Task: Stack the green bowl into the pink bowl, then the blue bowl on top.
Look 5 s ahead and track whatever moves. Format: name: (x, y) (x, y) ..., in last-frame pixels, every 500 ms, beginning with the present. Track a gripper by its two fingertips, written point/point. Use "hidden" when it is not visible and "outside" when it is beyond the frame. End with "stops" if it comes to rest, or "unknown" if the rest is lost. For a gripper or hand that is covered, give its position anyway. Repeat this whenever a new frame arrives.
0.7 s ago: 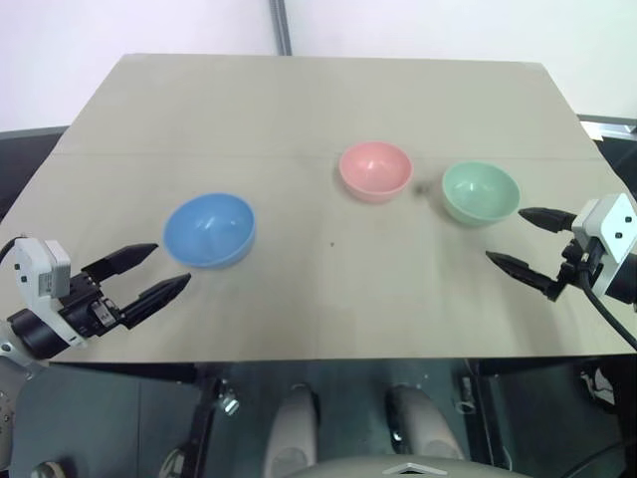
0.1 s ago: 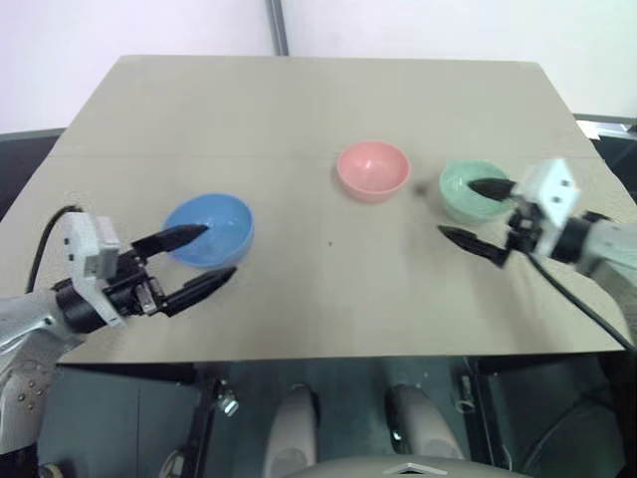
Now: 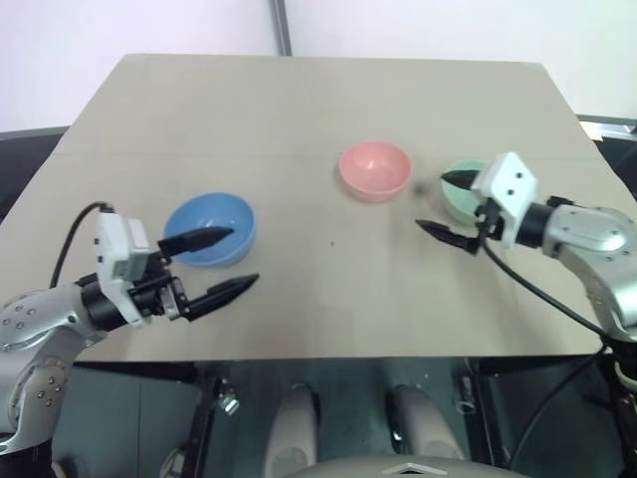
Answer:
pink bowl: (375, 171) (360, 186) (345, 200) (328, 231) (323, 235) stops
green bowl: (480, 192) (480, 192) (480, 192) (479, 192) (474, 191) (467, 185) (409, 184) (321, 216) (322, 229) stops
blue bowl: (209, 230) (209, 230) (209, 230) (209, 230) (209, 230) (209, 230) (209, 230) (209, 230) (209, 230) (215, 210) (238, 187)
left gripper: (234, 230)/(260, 275) (240, 235)/(268, 280) (246, 241)/(277, 285) (250, 243)/(280, 288) (267, 250)/(289, 301) (280, 253)/(294, 310) (264, 243)/(283, 293) (223, 232)/(257, 266) (205, 240)/(231, 273) (215, 235)/(233, 256) (241, 225)/(252, 235)
right gripper: (440, 176)/(415, 220) (399, 202)/(383, 233) (359, 227)/(350, 247) (340, 254)/(335, 268) (405, 212)/(394, 234) (442, 191)/(431, 210) (395, 210)/(387, 222) (309, 230)/(305, 251) (331, 228)/(331, 263) (352, 220)/(350, 258) (370, 213)/(364, 251)

